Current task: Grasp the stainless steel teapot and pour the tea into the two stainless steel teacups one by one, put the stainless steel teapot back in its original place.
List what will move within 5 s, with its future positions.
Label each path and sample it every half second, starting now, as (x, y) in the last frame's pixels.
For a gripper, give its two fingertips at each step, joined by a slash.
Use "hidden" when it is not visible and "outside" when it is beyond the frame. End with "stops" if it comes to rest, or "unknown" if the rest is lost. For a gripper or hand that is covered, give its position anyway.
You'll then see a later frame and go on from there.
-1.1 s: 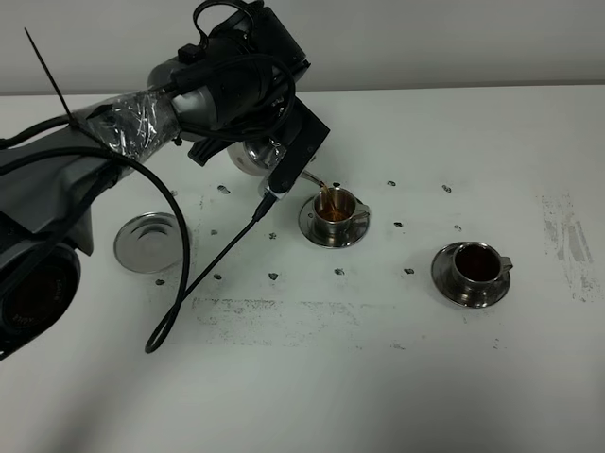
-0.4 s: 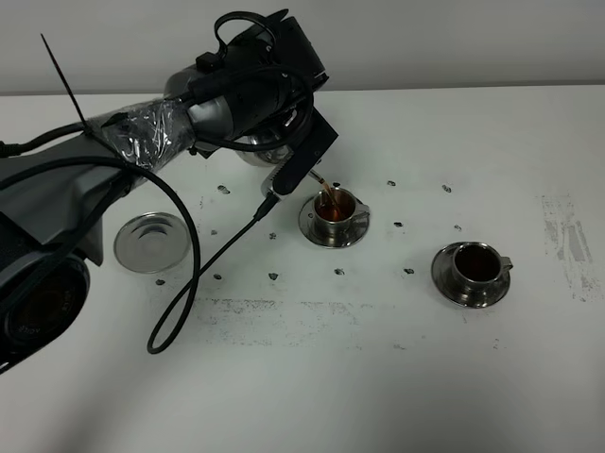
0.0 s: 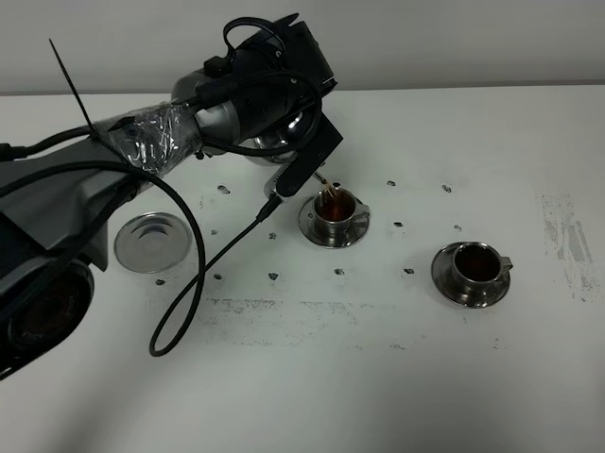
stainless steel teapot: (279, 132) (283, 133) (285, 135) (286, 139) (283, 147) (282, 157) (269, 172) (262, 207) (257, 232) (221, 219) (130, 197)
black robot gripper: (252, 105)/(261, 95) (259, 104)/(267, 95) (262, 105)/(270, 95) (265, 108)/(273, 99) (248, 131)/(256, 120) (240, 152)/(246, 140) (224, 182)/(227, 168) (222, 225)/(221, 211) (222, 253)/(219, 239) (186, 245)/(187, 235) (91, 231)/(104, 234)

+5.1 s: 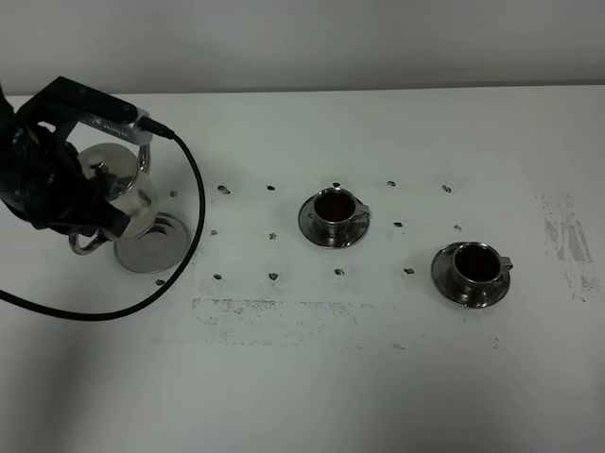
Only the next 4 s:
stainless steel teapot: (115, 193) (130, 215) (144, 226) stops
black robot gripper: (76, 229)/(91, 234) (94, 247)/(109, 252) (108, 256)/(125, 261) (104, 255)/(127, 261) (66, 224)/(88, 230) (26, 192)/(47, 198) (0, 163)/(4, 170) outside outside

